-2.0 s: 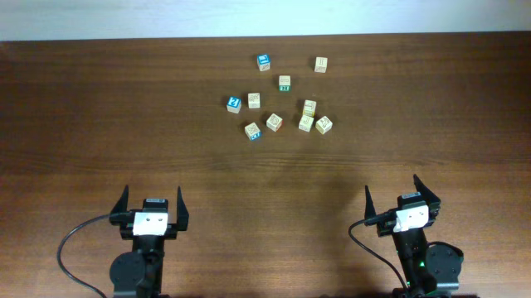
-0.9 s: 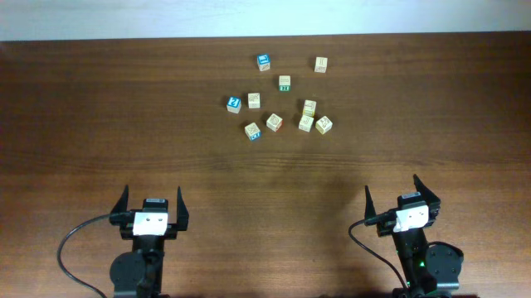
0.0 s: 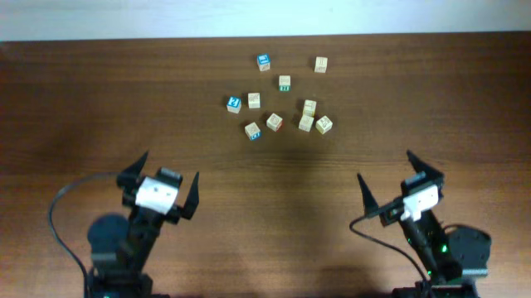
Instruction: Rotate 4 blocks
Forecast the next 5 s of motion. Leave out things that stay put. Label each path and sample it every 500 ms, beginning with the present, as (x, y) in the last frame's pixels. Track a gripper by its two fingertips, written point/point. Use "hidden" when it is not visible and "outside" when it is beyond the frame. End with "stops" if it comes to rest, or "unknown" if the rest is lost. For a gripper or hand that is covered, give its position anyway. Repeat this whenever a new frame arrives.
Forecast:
wooden letter block with yellow side: (324, 125) (324, 125) hidden hidden hidden (331, 189) stops
wooden letter block with green side: (306, 123) (306, 123) (306, 123) (306, 123) (306, 123) (308, 124) (313, 127) hidden (315, 134) (315, 151) (314, 178)
robot's left gripper: (148, 156)/(195, 173) (180, 94)/(213, 114) stops
robot's right gripper: (360, 174)/(405, 152) (339, 114)/(371, 102) (312, 127)/(334, 115) (323, 132)/(330, 129) (328, 189)/(340, 188) (293, 115)/(318, 120) (308, 120)/(321, 126) (299, 136)/(315, 138) (308, 124)/(320, 125) (311, 143)/(318, 143) (307, 180)/(315, 178)

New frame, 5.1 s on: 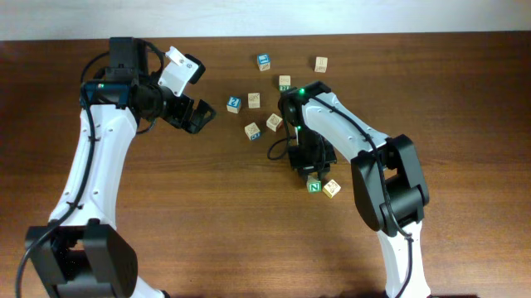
wooden letter block with yellow side: hidden hidden (309, 108) (307, 121) (293, 169) (296, 183) stops
wooden letter block with red side: (274, 123) (274, 123) (274, 123) (274, 123) (274, 123) (274, 123) hidden (274, 123) (275, 124) hidden (277, 137)
robot's left gripper: (183, 94)/(214, 114) (183, 94)/(214, 114) (183, 94)/(214, 114) (183, 95)/(214, 114) (115, 102)/(164, 114) (113, 106)/(163, 118) stops
robot's right gripper: (307, 182)/(317, 180) (289, 132)/(306, 130) (300, 102)/(317, 105) (307, 112)/(314, 113) (280, 169)/(287, 167) (289, 182)/(302, 179) (280, 163)/(295, 160) (264, 117)/(280, 115) (272, 114)/(283, 115) (277, 150)/(287, 151) (265, 145)/(283, 142)

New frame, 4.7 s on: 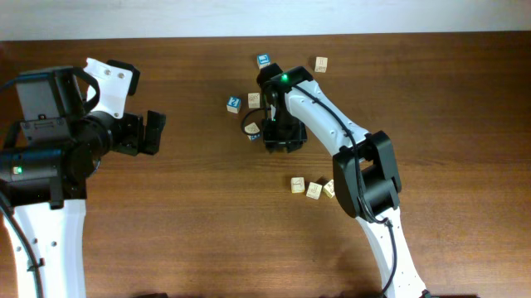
wooden letter block with red side: hidden (277, 137) (278, 139) (284, 170) (284, 180) stops
robot's left gripper: (113, 107)/(163, 118) (113, 108)/(163, 119) (113, 109)/(164, 120) (113, 109)/(164, 120) (113, 109)/(164, 120) (114, 110)/(164, 121) (95, 120)/(147, 115) (102, 116)/(151, 110) (102, 115)/(150, 109) (105, 115)/(152, 106) (129, 109)/(173, 100)
robot's right gripper: (271, 152)/(285, 151) (266, 143)/(284, 139) (271, 133)/(282, 133) (278, 166)/(288, 165) (273, 180)/(294, 176) (264, 115)/(289, 110) (300, 129)/(332, 125) (300, 123)/(332, 120) (301, 123)/(333, 120) (301, 127)/(333, 124) (301, 129)/(333, 125)

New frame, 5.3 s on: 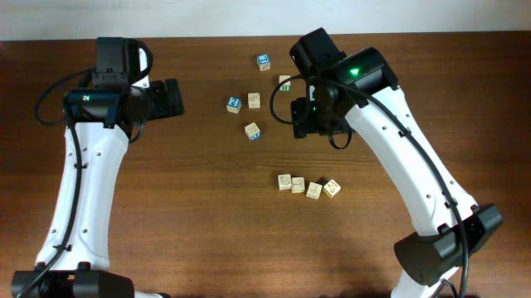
wooden letter block with yellow side: (331, 189) (331, 189) (331, 189) (331, 189) (331, 189) (331, 189) (333, 188) (333, 181) (333, 177) stops
robot's left gripper: (130, 106)/(175, 98) (152, 106)/(195, 100) (175, 111)/(218, 108) (187, 112)/(230, 109) (189, 114)/(231, 111) (190, 112)/(232, 109) (190, 111)/(232, 108) (190, 111)/(232, 108) (190, 111)/(232, 108) (189, 111)/(231, 109) (183, 110)/(226, 107)
robot's right gripper: (300, 128)/(333, 124) (298, 128)/(330, 124) (309, 121)/(341, 120) (320, 177)/(348, 178) (321, 171)/(349, 173) (324, 188)/(351, 188) (327, 191)/(346, 185) (328, 185)/(340, 183) (327, 179)/(345, 179) (329, 140)/(350, 141) (339, 151)/(370, 156)

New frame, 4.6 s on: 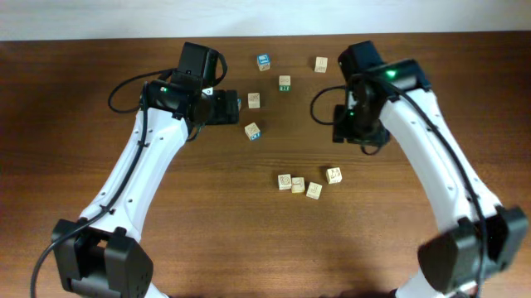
robot's left gripper: (188, 111)/(230, 108) (183, 110)/(226, 107) (183, 109)/(226, 107) (174, 107)/(216, 102) (173, 107)/(216, 102) (172, 106)/(215, 101) (149, 109)/(191, 101) stops
robot's right gripper: (339, 137)/(362, 140) (334, 150)/(373, 157) (322, 165)/(361, 173) (318, 173)/(355, 181) (318, 172)/(354, 180) (311, 167)/(344, 176) (292, 185)/(323, 192) (306, 186)/(337, 191) (312, 187)/(330, 189) (312, 187)/(325, 186) (313, 179)/(323, 178)

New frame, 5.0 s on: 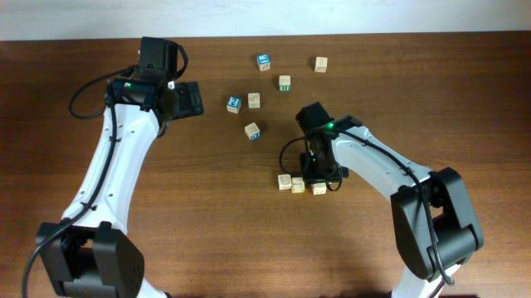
wooden letter block with green side: (319, 187) (319, 182) (319, 179) hidden (319, 178) (322, 177) (328, 177) (330, 176) stops
wooden letter block with yellow side: (298, 185) (298, 185) (298, 185) (298, 185) (298, 185) (302, 184) (307, 181) (310, 179) (312, 178) (315, 177) (319, 175)
robot's right gripper: (313, 179)/(323, 178) (311, 172)/(325, 170) (290, 171)/(307, 171) (292, 189)/(310, 189) (291, 182)/(308, 181) (298, 183)/(314, 182) (303, 176)/(321, 172) (295, 180)/(295, 179) (299, 181)/(299, 181) (310, 177)/(310, 176) (269, 169)/(272, 169)

